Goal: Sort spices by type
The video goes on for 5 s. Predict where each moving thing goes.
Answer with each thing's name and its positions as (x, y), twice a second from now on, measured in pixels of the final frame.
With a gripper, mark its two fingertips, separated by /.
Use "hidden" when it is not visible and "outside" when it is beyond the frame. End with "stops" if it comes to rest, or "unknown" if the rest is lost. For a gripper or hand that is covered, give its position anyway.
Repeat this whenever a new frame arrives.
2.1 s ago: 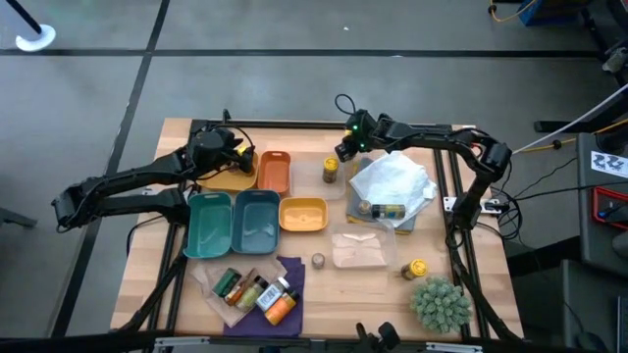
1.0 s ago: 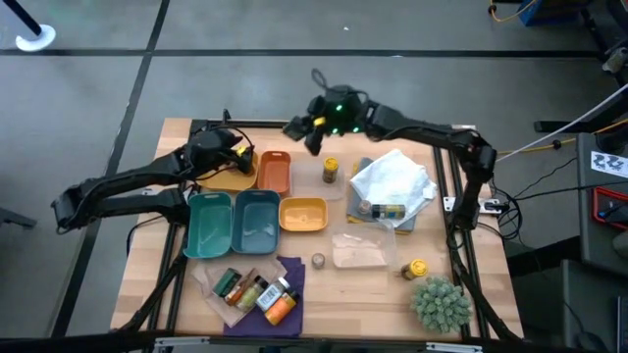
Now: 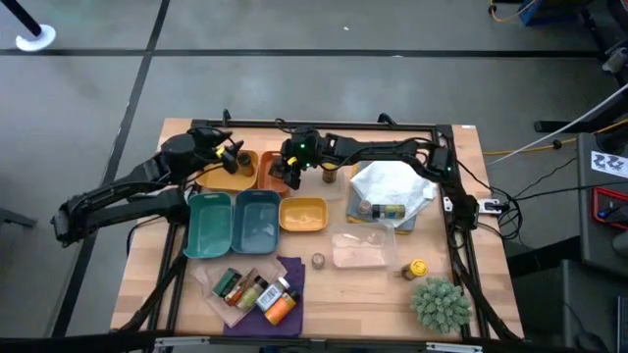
robot's left gripper: (232, 133)/(243, 141) (232, 136)/(242, 144) (232, 136)/(242, 144) (232, 136)/(242, 144) (234, 141)/(244, 149) (239, 146)/(248, 155) (244, 152)/(252, 162) stops
robot's right gripper: (277, 169)/(279, 162) (277, 169)/(279, 162) (277, 169)/(280, 160) (277, 167)/(280, 157) (300, 146)/(304, 134) (349, 173)/(354, 162) (370, 197)/(375, 186) (366, 206)/(370, 196) (364, 209)/(368, 198) stops

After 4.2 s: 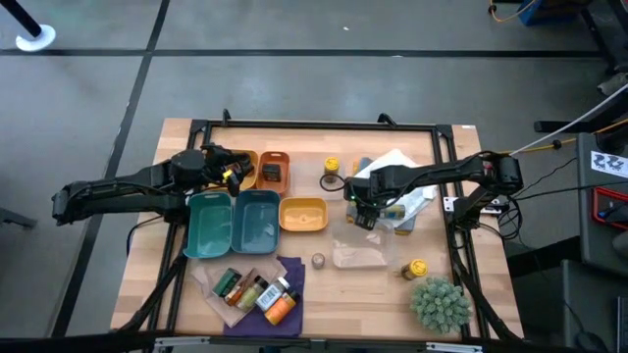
small glass shaker with silver lid: hidden hidden hidden hidden hidden (342, 206) (317, 199) hidden hidden (311, 217) (308, 214)
robot's right gripper: (363, 211)/(367, 201) (361, 210)/(365, 200) (358, 211)/(362, 201) (358, 211)/(362, 201) (356, 211)/(360, 202) (343, 207)/(346, 199) (320, 202)/(321, 192) (318, 209)/(318, 199) stops

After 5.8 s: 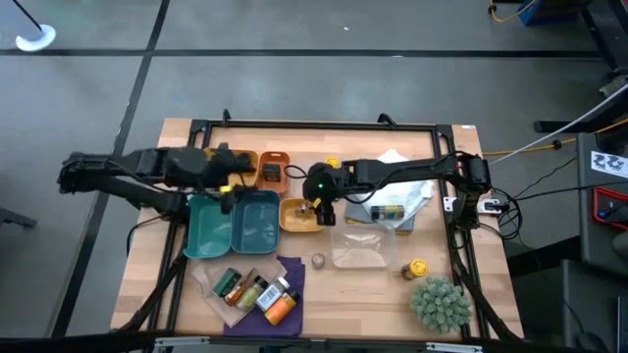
green spice tin: (227, 282) (227, 282) (227, 282) hidden hidden hidden hidden (256, 204) (267, 177) (275, 175) (280, 173)
robot's left gripper: (257, 171)/(259, 187) (225, 235)/(233, 247) (222, 263)/(232, 275) (222, 272)/(232, 283) (227, 273)/(236, 284) (229, 274)/(234, 281) (229, 275)/(231, 279) (245, 238)/(247, 243) (257, 178)/(261, 184) (271, 176)/(274, 182) (279, 172)/(281, 178)
robot's right gripper: (310, 208)/(310, 193) (318, 205)/(316, 189) (327, 207)/(324, 191) (327, 214)/(323, 198) (328, 221)/(323, 206) (328, 221)/(323, 205) (333, 214)/(328, 198) (330, 211)/(326, 194) (311, 205)/(309, 186) stops

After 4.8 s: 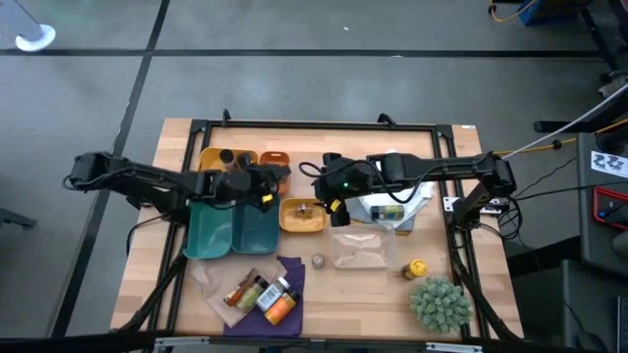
robot's left gripper: (278, 172)/(281, 178) (278, 173)/(280, 178) (277, 174)/(279, 180) (277, 176)/(279, 182) (276, 174)/(280, 184) (278, 169)/(282, 178) (280, 170)/(283, 180) (282, 184)/(284, 195) (282, 192)/(284, 203) stops
robot's right gripper: (314, 203)/(313, 185) (315, 203)/(314, 185) (315, 203)/(313, 185) (315, 203)/(313, 185) (315, 203)/(314, 185) (319, 209)/(316, 192) (326, 249)/(319, 233) (316, 267)/(312, 251) (315, 268)/(314, 252) stops

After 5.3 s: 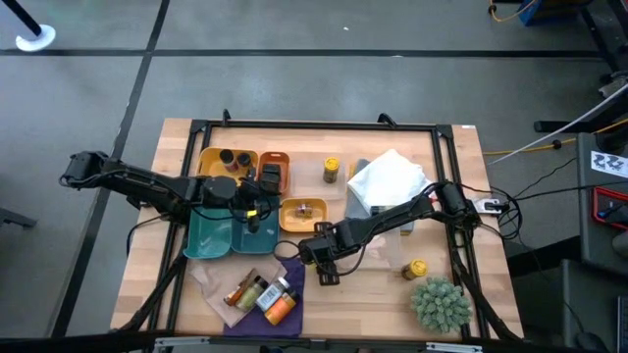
robot's left gripper: (282, 195)/(283, 206) (281, 194)/(282, 205) (277, 197)/(277, 208) (273, 205)/(271, 217) (272, 207)/(271, 218) (272, 205)/(271, 217) (264, 210)/(263, 222) (249, 220)/(248, 231) (246, 225)/(245, 235) stops
robot's right gripper: (318, 266)/(317, 252) (309, 258)/(308, 245) (301, 225)/(301, 212) (300, 227)/(300, 215) (300, 227)/(300, 215) (300, 226)/(300, 214) (300, 227)/(300, 214) (299, 224)/(300, 211) (298, 227)/(300, 214) (294, 225)/(295, 213) (291, 225)/(293, 213)

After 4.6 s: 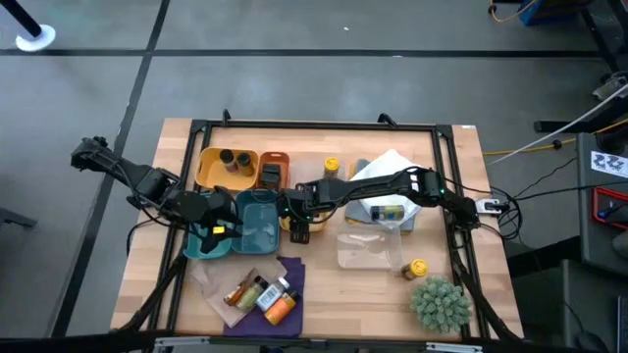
robot's left gripper: (243, 224)/(242, 235) (243, 224)/(242, 235) (243, 224)/(242, 235) (243, 224)/(242, 235) (243, 224)/(242, 235) (236, 252)/(237, 260) (236, 276)/(240, 284) (240, 279)/(245, 287) (247, 273)/(252, 280) (247, 272)/(251, 279) (246, 279)/(246, 279)
robot's right gripper: (292, 225)/(294, 213) (291, 225)/(293, 212) (295, 229)/(299, 209) (300, 226)/(304, 205) (311, 229)/(312, 206) (336, 234)/(334, 210) (330, 236)/(328, 211) stops

